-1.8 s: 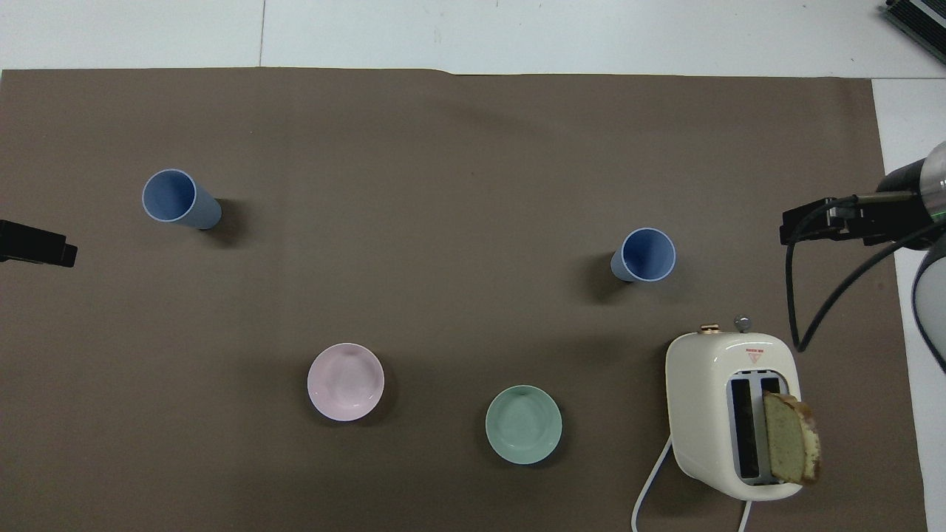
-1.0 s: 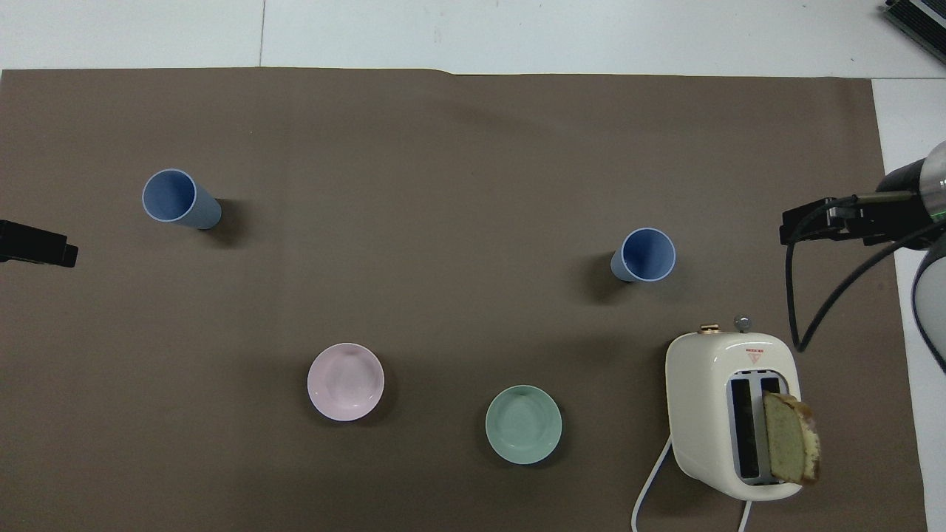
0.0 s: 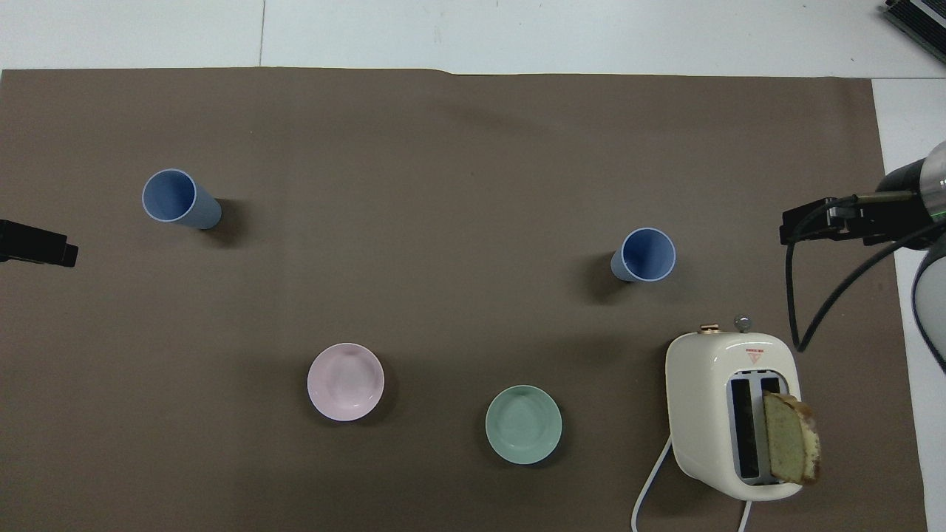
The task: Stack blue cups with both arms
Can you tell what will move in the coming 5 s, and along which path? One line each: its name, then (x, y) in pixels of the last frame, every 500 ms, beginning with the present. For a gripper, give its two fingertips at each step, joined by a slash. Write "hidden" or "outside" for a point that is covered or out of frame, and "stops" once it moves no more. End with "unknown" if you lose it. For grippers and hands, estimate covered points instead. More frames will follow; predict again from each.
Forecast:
blue cup: (180, 199) (180, 199) (180, 199) (180, 199) (180, 199) (180, 199) (190, 202) (228, 204) (415, 255) (446, 273) (445, 270)
robot's left gripper: (65, 255)/outside (64, 251)/outside (72, 231)/outside (104, 195)/(29, 191) (138, 181)/(75, 181) (165, 193)/(111, 196) (161, 205)/(145, 206) (253, 208)/(251, 208) (397, 253)/(395, 253) (429, 267)/(396, 265) (374, 250)/(313, 250)
robot's right gripper: (860, 237)/(784, 237) (859, 237)/(784, 237) (859, 237)/(784, 237) (860, 237)/(784, 237) (860, 237)/(784, 237) (862, 237)/(786, 236) (861, 237)/(785, 236) (853, 235)/(778, 235) (793, 230)/(722, 235) (729, 230)/(670, 235) (693, 254)/(641, 258)

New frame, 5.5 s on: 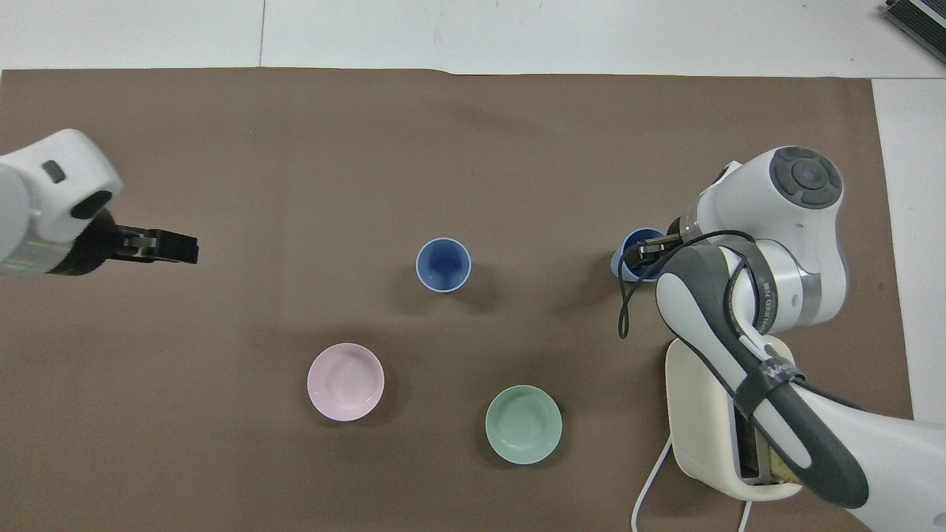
blue cup: (643, 256) (639, 258) (641, 250) (650, 222) (608, 216) (541, 219) (433, 240) (432, 249) (436, 257) (440, 260) (443, 263)
robot's left gripper: (191, 253)/(119, 250) (27, 243)/outside (35, 239)/outside (62, 244)/outside stops
robot's right gripper: (675, 258)/(631, 264) (653, 261)/(648, 261) (656, 250)/(654, 250) (672, 224)/(670, 224) (629, 226)/(626, 226) (548, 226)/(546, 226) (462, 246)/(460, 246) (463, 248)/(460, 247) (466, 262)/(464, 261) (475, 260)/(447, 257) (545, 241)/(481, 231)

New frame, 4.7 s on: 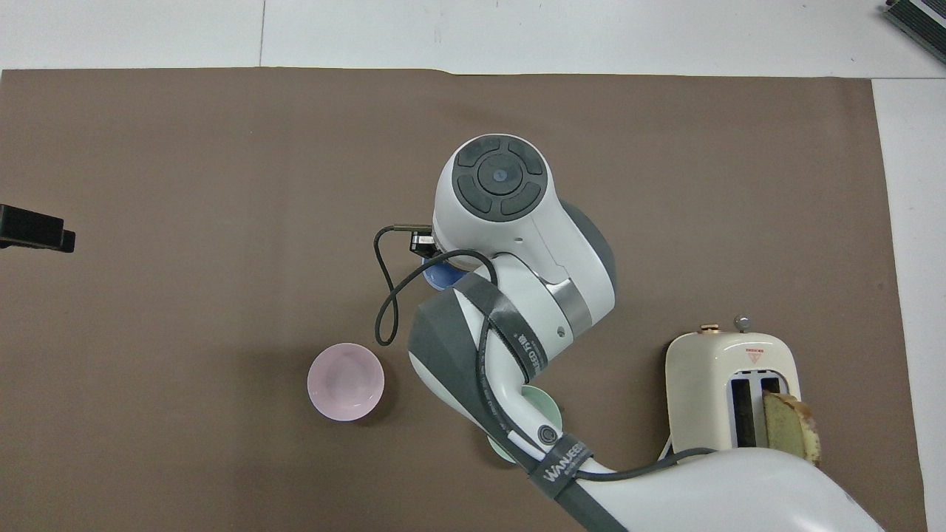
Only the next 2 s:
robot's right gripper: (488, 258)/(440, 253) (607, 232)/(537, 224) (782, 234)/(697, 231) (922, 218)/(839, 217) (944, 230)/(863, 231)

